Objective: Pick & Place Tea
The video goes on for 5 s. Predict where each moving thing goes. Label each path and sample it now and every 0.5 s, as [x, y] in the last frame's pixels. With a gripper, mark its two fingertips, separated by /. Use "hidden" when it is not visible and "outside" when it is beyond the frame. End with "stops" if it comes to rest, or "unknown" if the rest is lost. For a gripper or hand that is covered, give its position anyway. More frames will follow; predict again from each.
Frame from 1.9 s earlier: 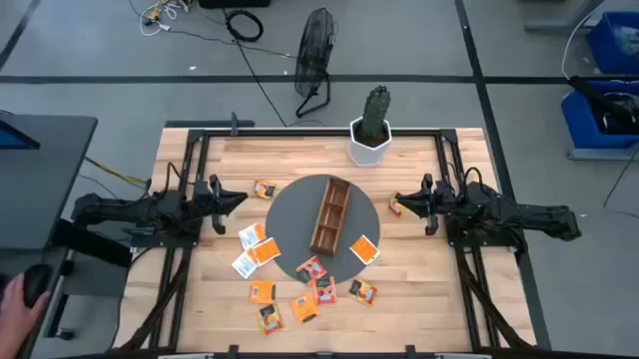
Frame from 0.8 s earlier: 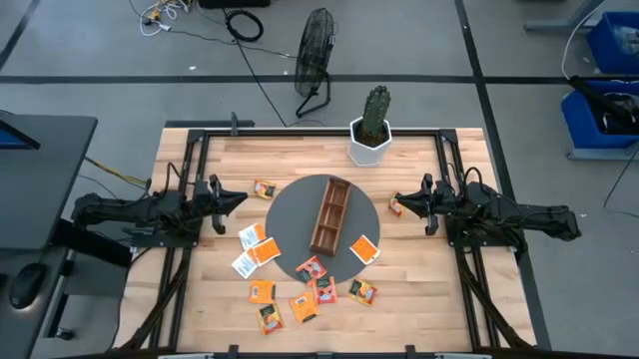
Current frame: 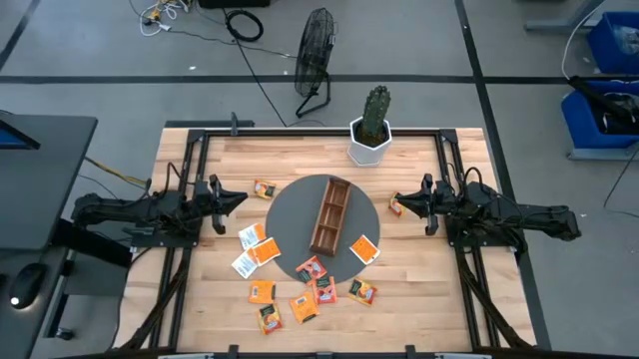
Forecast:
robot's right gripper: [397, 202]/[397, 199] [398, 195]/[398, 194] [406, 171]/[406, 171] [409, 167]/[409, 167] [405, 185]/[405, 185] [401, 204]/[402, 204] [393, 195]/[399, 192] [401, 195]/[409, 188] [400, 200]/[407, 192] [399, 198]/[403, 194] [401, 200]/[402, 200]

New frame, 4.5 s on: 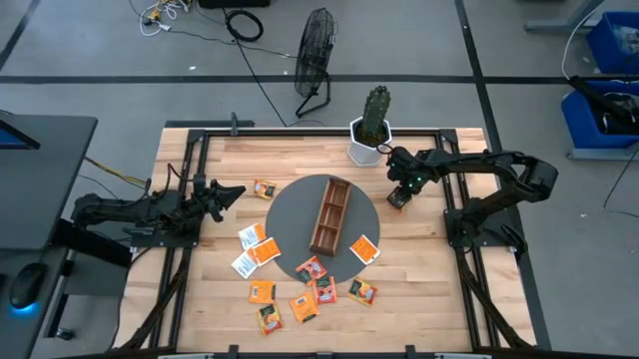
yellow tea packet: [397, 201] [392, 199] [386, 196] [378, 191] [357, 182] [336, 173] [310, 168] [302, 163] [299, 164] [299, 167] [300, 174]
robot's left gripper: [246, 189]/[246, 189] [246, 189]/[246, 189] [245, 188]/[245, 188] [242, 181]/[241, 182] [244, 172]/[245, 177] [264, 169]/[269, 175] [283, 168]/[288, 175] [289, 168]/[294, 175] [293, 162]/[297, 168] [296, 167]/[297, 168] [298, 178]/[298, 179]
robot's right gripper: [399, 198]/[403, 194] [401, 200]/[402, 200] [397, 193]/[397, 193] [381, 185]/[381, 185] [360, 173]/[360, 173] [340, 166]/[340, 166] [317, 163]/[317, 163] [308, 156]/[308, 156] [307, 158]/[307, 158] [305, 162]/[305, 162] [321, 167]/[324, 162]

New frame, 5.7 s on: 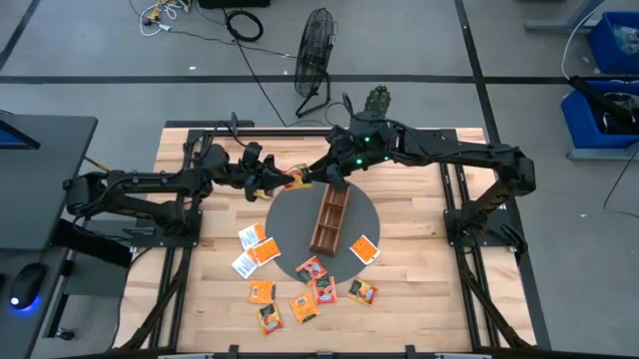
yellow tea packet: [299, 177] [299, 178] [303, 178] [331, 175] [341, 183] [344, 195] stops
robot's left gripper: [295, 178]/[295, 179] [295, 179]/[295, 180] [295, 177]/[294, 178] [292, 158]/[291, 161] [282, 147]/[282, 151] [274, 139]/[275, 143] stops
robot's right gripper: [306, 178]/[309, 170] [303, 178]/[305, 174] [309, 178]/[310, 178] [344, 174]/[344, 174] [358, 174]/[358, 174] [352, 195]/[352, 195] [352, 193]/[352, 193] [349, 196]/[349, 196] [351, 192]/[351, 192] [351, 190]/[352, 191] [350, 190]/[356, 193]

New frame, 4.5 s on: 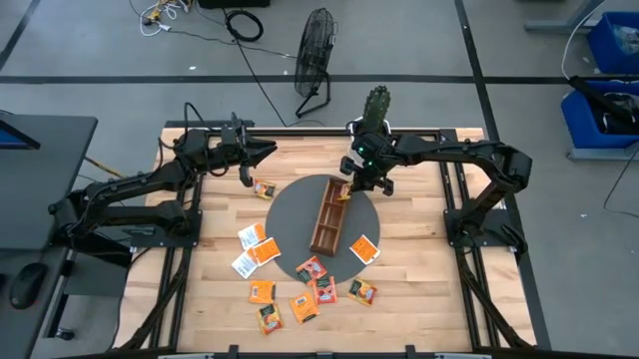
yellow tea packet: [265, 188] [265, 188] [265, 188] [265, 188] [265, 188] [265, 188] [265, 188] [265, 188] [268, 188] [283, 171] [297, 161]
robot's left gripper: [276, 143]/[277, 147] [276, 143]/[277, 147] [278, 150]/[279, 154] [275, 165]/[277, 167] [260, 174]/[264, 174] [251, 180]/[260, 181] [252, 189]/[262, 190] [256, 190]/[259, 191] [261, 189]/[261, 189] [275, 173]/[275, 173] [291, 167]/[291, 167]
robot's right gripper: [351, 190]/[352, 191] [350, 190]/[356, 193] [346, 201]/[354, 201] [345, 215]/[353, 211] [350, 208]/[357, 202] [354, 202]/[361, 196] [354, 204]/[361, 199] [354, 202]/[361, 196] [354, 200]/[361, 195] [333, 189]/[340, 186] [328, 166]/[334, 167]

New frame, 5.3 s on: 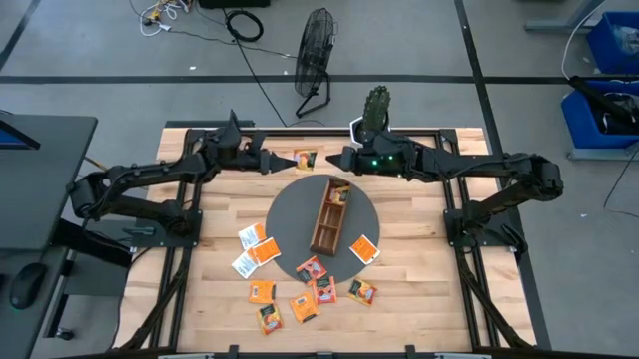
yellow tea packet: [305, 160] [308, 158] [308, 159] [312, 161] [332, 174] [341, 185] [339, 190] [337, 194] [336, 194] [335, 194] hidden
robot's left gripper: [297, 163]/[297, 163] [299, 163]/[299, 163] [300, 163]/[300, 163] [299, 163]/[299, 163] [292, 152]/[293, 154] stops
robot's right gripper: [326, 158]/[331, 160] [320, 152]/[325, 154] [312, 157]/[315, 159] [316, 160]/[316, 160] [341, 175]/[341, 175] [349, 181]/[349, 181] [344, 194]/[344, 194] [343, 193]/[343, 193] [344, 194]/[345, 194] [337, 191]/[346, 194] [334, 202]/[345, 201]

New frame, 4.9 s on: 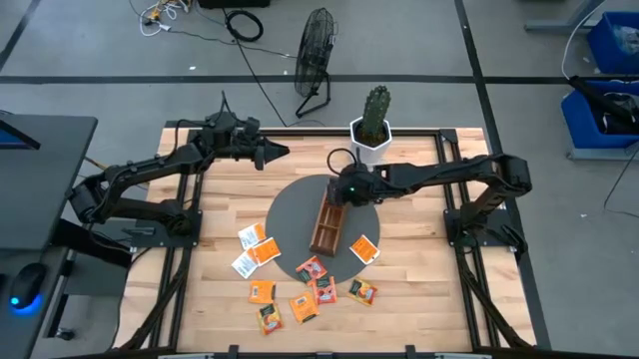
yellow tea packet: [362, 291] [362, 291] [362, 291] [362, 291] [362, 291] [361, 292] [356, 291] [348, 271] [335, 220] [332, 167] [329, 138]
robot's right gripper: [334, 199]/[345, 199] [343, 242]/[349, 236] [375, 276]/[380, 268] [375, 289]/[381, 283] [373, 287]/[378, 282] [367, 290]/[372, 285] [365, 286]/[365, 286] [357, 273]/[357, 273] [345, 217]/[345, 217] [340, 169]/[340, 169] [338, 141]/[338, 141]

